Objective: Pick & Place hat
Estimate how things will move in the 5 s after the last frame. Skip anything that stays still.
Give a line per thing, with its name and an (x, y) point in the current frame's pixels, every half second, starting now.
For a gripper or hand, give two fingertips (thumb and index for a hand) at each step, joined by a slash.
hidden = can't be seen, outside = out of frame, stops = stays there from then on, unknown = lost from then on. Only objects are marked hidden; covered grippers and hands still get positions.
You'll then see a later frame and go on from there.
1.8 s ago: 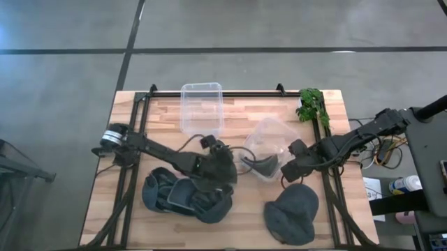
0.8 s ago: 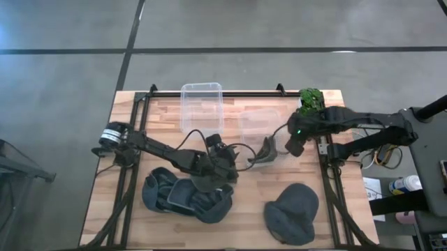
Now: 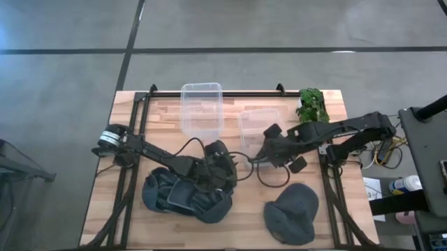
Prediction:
clear plastic bin: (262, 137) (266, 136) (270, 135) (273, 139) (276, 143) (273, 142) (271, 137) (270, 139) (268, 140) (265, 137) (264, 137)
robot's left gripper: (235, 157)/(237, 162) (234, 157)/(237, 161) (234, 157)/(237, 161) (235, 150)/(238, 155) (245, 152)/(247, 157) (251, 159)/(252, 164) (254, 162)/(255, 167) (250, 161)/(250, 166) (244, 154)/(243, 159) (244, 159)/(243, 161) (248, 161)/(247, 163)
robot's right gripper: (278, 154)/(273, 147) (271, 157)/(270, 154) (270, 152)/(270, 152) (272, 158)/(272, 158) (277, 166)/(277, 166) (276, 162)/(276, 162) (267, 155)/(267, 155) (269, 162)/(269, 162) (268, 163)/(268, 162) (263, 154)/(263, 154) (262, 146)/(262, 145)

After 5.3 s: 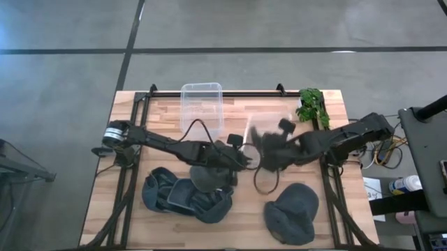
clear plastic bin: (268, 141) (270, 146) (270, 147) (270, 145) (272, 147) (274, 147) (270, 140) (270, 135) (269, 133) (268, 132) (265, 121)
folded olive green cap: (266, 145) (268, 152) (268, 154) (265, 152) (265, 153) (267, 152) (265, 147) (265, 143) (265, 141) (265, 139) (262, 128)
robot's left gripper: (251, 161)/(251, 163) (253, 160)/(253, 162) (252, 158)/(252, 163) (250, 157)/(250, 164) (238, 147)/(239, 154) (245, 148)/(245, 155) (244, 145)/(245, 152) (237, 137)/(239, 144) (230, 150)/(232, 157) (225, 152)/(227, 159) (224, 152)/(227, 158)
robot's right gripper: (264, 137)/(264, 137) (269, 150)/(270, 150) (264, 161)/(265, 158) (267, 164)/(268, 157) (288, 154)/(291, 150) (299, 158)/(302, 155) (292, 145)/(295, 142) (295, 139)/(297, 135) (280, 159)/(280, 154) (271, 165)/(271, 160) (269, 147)/(269, 146)

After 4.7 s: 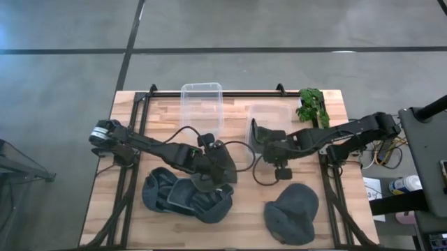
clear plastic bin: (268, 132) (263, 114) (260, 108) stops
folded olive green cap: (265, 139) (260, 121) (257, 114) stops
olive green cap: (214, 169) (214, 169) (214, 169) (214, 169) (214, 169) (214, 169) (214, 169) (214, 169) (214, 169) (220, 165) (228, 158)
robot's left gripper: (225, 152)/(227, 159) (224, 150)/(227, 157) (224, 141)/(227, 147) (225, 138)/(228, 144) (209, 140)/(210, 147) (193, 143)/(195, 150) (188, 154)/(190, 160) (190, 173)/(189, 179) (192, 176)/(190, 182) (198, 172)/(198, 178) (209, 167)/(209, 173)
robot's right gripper: (270, 160)/(270, 156) (268, 139)/(268, 136) (267, 130)/(267, 127) (264, 127)/(264, 119) (262, 137)/(264, 130) (262, 154)/(266, 148) (267, 165)/(272, 159) (261, 169)/(265, 163) stops

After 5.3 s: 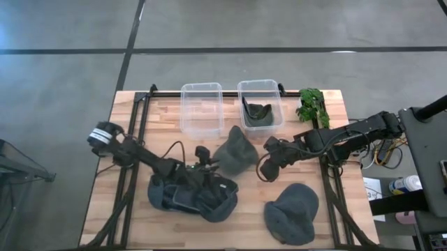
olive green cap: (235, 153) (237, 151) (235, 151) (232, 152) (231, 152) (222, 134) (224, 132) (229, 139) (232, 139) (236, 137) (239, 135)
robot's left gripper: (219, 161)/(219, 167) (223, 160)/(223, 166) (226, 160)/(226, 166) (228, 158)/(229, 164) (229, 158)/(229, 159) (211, 121)/(211, 121) (209, 119)/(209, 119) (225, 130)/(225, 130) (224, 130)/(224, 130) (230, 123)/(230, 124) (235, 124)/(235, 124)
robot's right gripper: (261, 169)/(265, 163) (254, 155)/(259, 154) (251, 153)/(252, 153) (240, 160)/(240, 160) (246, 142)/(246, 141) (268, 122)/(268, 122) (254, 128)/(254, 128) (231, 135)/(232, 134) (231, 132)/(232, 132) (248, 125)/(249, 124) (267, 120)/(267, 119)

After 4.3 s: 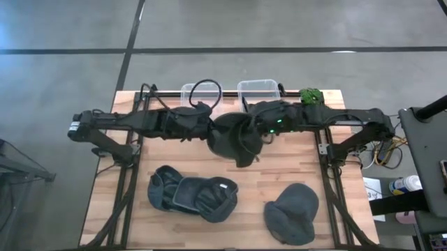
robot's left gripper: (228, 128)/(228, 128) (234, 121)/(235, 121) (231, 127)/(231, 126) (230, 125)/(230, 125) (230, 126)/(230, 126) stops
robot's right gripper: (238, 129)/(238, 128) (265, 120)/(265, 119) (272, 126)/(273, 125) (274, 139)/(275, 138) (245, 149)/(245, 149) (253, 138)/(253, 138) (245, 147)/(245, 146) (235, 148)/(235, 148) (251, 137)/(251, 136) (250, 147)/(251, 147) (251, 139)/(252, 138)

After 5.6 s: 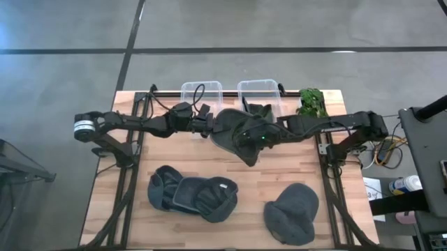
olive green cap: (238, 135) (236, 144) (232, 158) (234, 158) (237, 158) (238, 145) (236, 115) (234, 85) (232, 80) stops
hand on the right: outside outside outside outside outside outside outside outside (114, 23)/(119, 27) (117, 27)/(123, 30) (96, 29)/(102, 32)
robot's left gripper: (230, 128)/(230, 128) (229, 136)/(229, 136) (226, 148)/(227, 149) (229, 153)/(229, 153) (231, 151)/(231, 151) (224, 138)/(226, 141) (203, 124)/(208, 128) (205, 123)/(209, 126) (207, 114)/(208, 117) (215, 108)/(216, 112) (215, 103)/(216, 107)
robot's right gripper: (240, 145)/(240, 145) (263, 125)/(263, 124) (251, 138)/(254, 132) (239, 145)/(242, 139) (241, 143)/(241, 143) (248, 137)/(248, 137) (257, 104)/(257, 104) (254, 83)/(255, 83) (254, 76)/(254, 76) stops

